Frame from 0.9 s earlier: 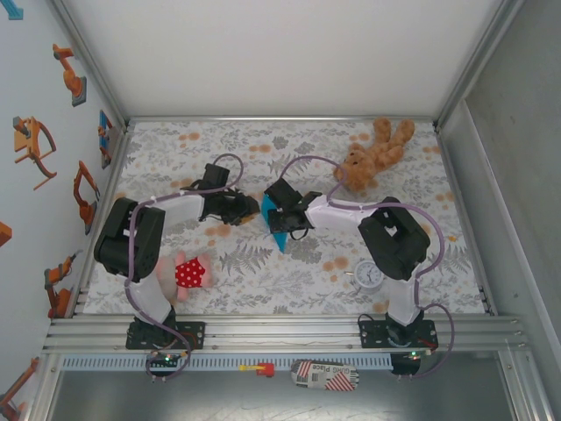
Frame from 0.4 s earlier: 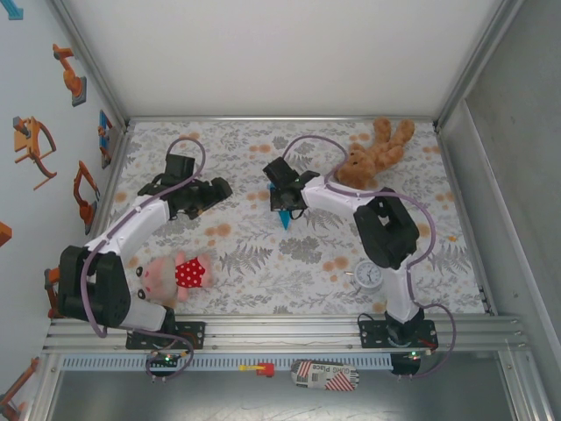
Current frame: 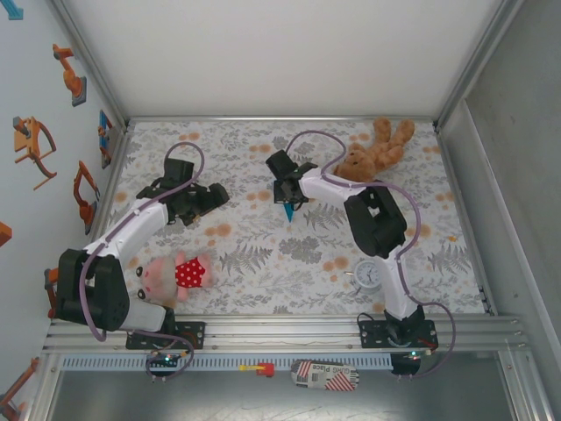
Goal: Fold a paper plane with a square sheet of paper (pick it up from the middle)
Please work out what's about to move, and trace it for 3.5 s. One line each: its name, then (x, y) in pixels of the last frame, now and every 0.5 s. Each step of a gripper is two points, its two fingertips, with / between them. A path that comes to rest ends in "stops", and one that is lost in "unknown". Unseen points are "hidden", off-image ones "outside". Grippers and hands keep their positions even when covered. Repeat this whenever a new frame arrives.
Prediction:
blue folded paper plane: (287, 196) (289, 193) (289, 189) (289, 185) stops
robot's left gripper: (201, 211)/(224, 199) (201, 213)/(225, 200) (202, 215)/(226, 202) (202, 215)/(226, 202) (201, 214)/(225, 202) (186, 187)/(212, 174) (148, 199)/(179, 190) (148, 207)/(179, 203)
robot's right gripper: (288, 196)/(288, 196) (288, 198)/(293, 198) (288, 196)/(294, 196) (286, 191)/(295, 192) (287, 191)/(297, 191) (297, 155)/(317, 157) (380, 181)/(413, 189) (391, 206)/(422, 213)

